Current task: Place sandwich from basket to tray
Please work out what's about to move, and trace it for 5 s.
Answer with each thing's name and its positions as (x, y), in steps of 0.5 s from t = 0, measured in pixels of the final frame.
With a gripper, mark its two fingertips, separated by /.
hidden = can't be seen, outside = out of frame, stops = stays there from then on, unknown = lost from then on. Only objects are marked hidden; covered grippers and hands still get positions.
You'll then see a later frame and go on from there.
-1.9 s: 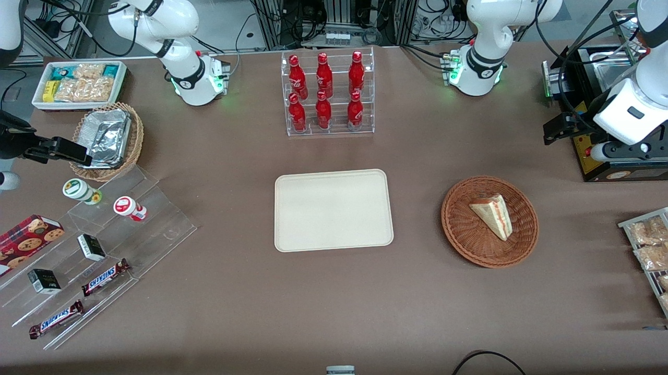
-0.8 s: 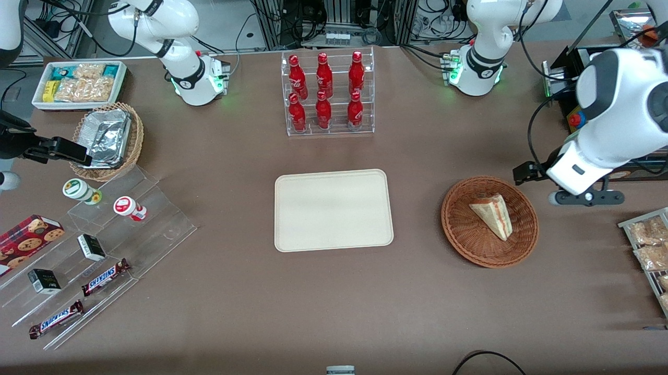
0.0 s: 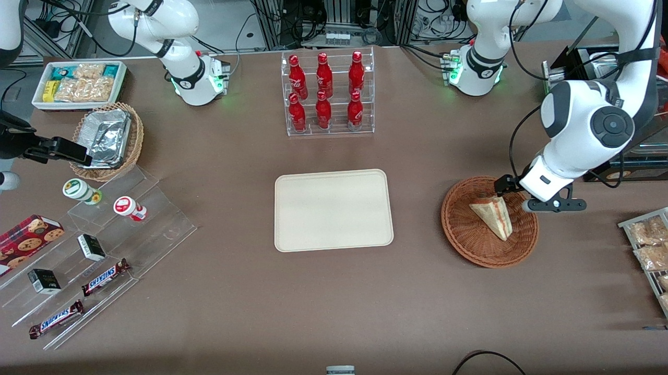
triangular sandwich: (494, 216) (494, 216) (494, 216) (494, 216) (494, 216) (494, 216) (495, 215) (474, 215) (429, 213) (385, 210) (356, 209)
gripper: (500, 194)/(532, 194) (496, 199)/(526, 194) (494, 206)/(521, 196) (492, 207)/(514, 193) (488, 211)/(509, 196) (487, 212)/(502, 201) (493, 207)/(500, 203) (474, 205)/(479, 204) (425, 200)/(430, 200) (383, 199)/(387, 198) (354, 199)/(358, 198)

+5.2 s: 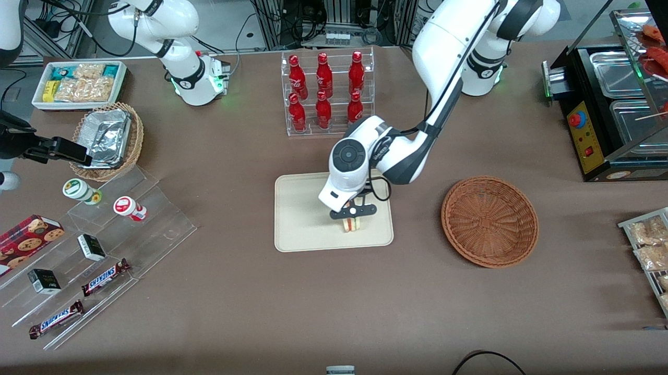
gripper: (346, 199)/(351, 198) (335, 198)/(340, 198) (335, 200)/(339, 199) (329, 203)/(344, 199) (320, 205)/(348, 199) (323, 207)/(352, 200) (340, 204)/(372, 197) (390, 202)/(425, 201) (441, 189)/(477, 193) (499, 167)/(536, 174) (538, 146)/(577, 152)

